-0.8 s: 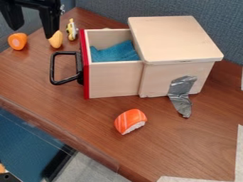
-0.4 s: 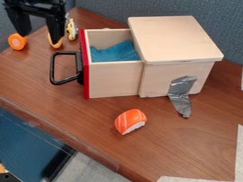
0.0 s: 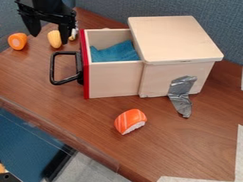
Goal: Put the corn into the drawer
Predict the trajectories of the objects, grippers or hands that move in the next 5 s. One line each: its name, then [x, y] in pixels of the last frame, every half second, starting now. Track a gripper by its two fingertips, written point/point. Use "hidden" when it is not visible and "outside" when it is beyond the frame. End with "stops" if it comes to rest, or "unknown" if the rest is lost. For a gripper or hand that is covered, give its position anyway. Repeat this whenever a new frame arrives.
yellow toy corn: [55, 39] [55, 39] [55, 39] [55, 39] [54, 38] [53, 38] [59, 31] [75, 16] [91, 14] [105, 31] [105, 41]
black robot gripper: [35, 36]/[65, 44] [40, 35]/[67, 39] [44, 33]/[70, 35] [43, 36]/[68, 36] [43, 40]/[64, 40] [45, 42]/[62, 42] [50, 35]/[68, 36] [65, 19]/[84, 21] [80, 16]/[100, 20] [94, 33]/[113, 39] [94, 43]/[114, 48]

